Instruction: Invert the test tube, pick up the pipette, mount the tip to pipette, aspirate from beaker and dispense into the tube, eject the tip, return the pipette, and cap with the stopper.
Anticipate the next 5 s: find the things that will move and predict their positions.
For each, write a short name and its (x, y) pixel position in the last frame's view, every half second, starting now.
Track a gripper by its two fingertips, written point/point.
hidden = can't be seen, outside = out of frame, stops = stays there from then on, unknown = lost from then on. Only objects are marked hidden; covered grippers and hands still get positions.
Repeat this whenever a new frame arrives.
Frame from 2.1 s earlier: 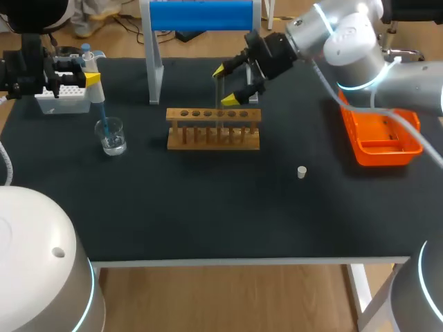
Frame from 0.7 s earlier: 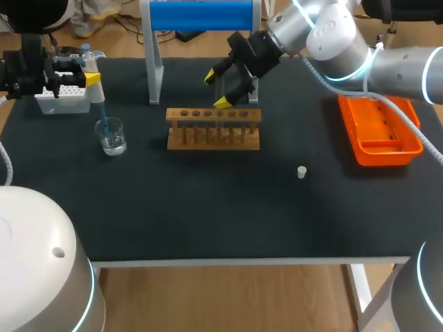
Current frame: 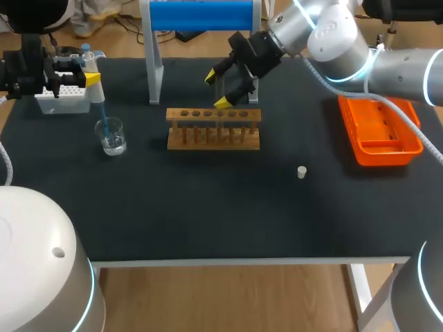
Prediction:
white pipette with blue tip: (94, 85) (94, 85) (94, 84) (95, 77) (95, 70) (96, 51) (120, 25) (173, 14) (210, 12) (216, 12) (216, 12)
robot's left gripper: (97, 69)/(99, 75) (97, 69)/(99, 75) (97, 69)/(99, 75) (97, 68)/(100, 74) (99, 54)/(102, 61) (97, 32)/(101, 38) outside outside outside outside outside

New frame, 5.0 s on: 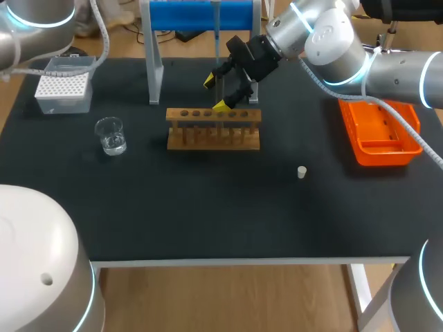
robot's right gripper: (212, 111)/(204, 90) (212, 110)/(204, 89) (215, 113)/(209, 91) (217, 119)/(213, 95) (217, 119)/(213, 95) (217, 120)/(213, 96) (215, 120)/(211, 96) stops

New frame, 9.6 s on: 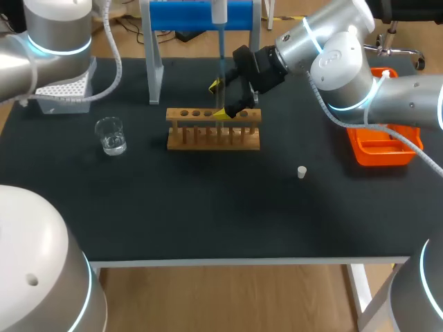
white pipette with blue tip: (220, 21) (217, 22) (217, 23) (218, 24) (219, 24) (219, 24) (219, 24) (220, 25) (219, 28) (219, 31) (219, 33)
robot's left gripper: outside outside outside outside outside outside outside outside outside/(228, 1) (224, 0)/(227, 6) (224, 3)/(227, 9)

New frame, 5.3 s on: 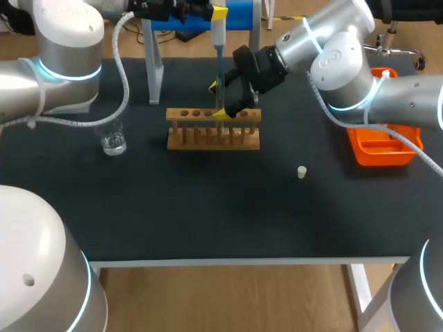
robot's right gripper: (213, 117)/(209, 94) (213, 117)/(209, 94) (213, 117)/(209, 94) (213, 117)/(209, 94) (213, 117)/(209, 94) (213, 117)/(209, 94) (214, 115)/(210, 92) (231, 110)/(227, 85) (256, 92)/(253, 65) (274, 47)/(273, 22) outside

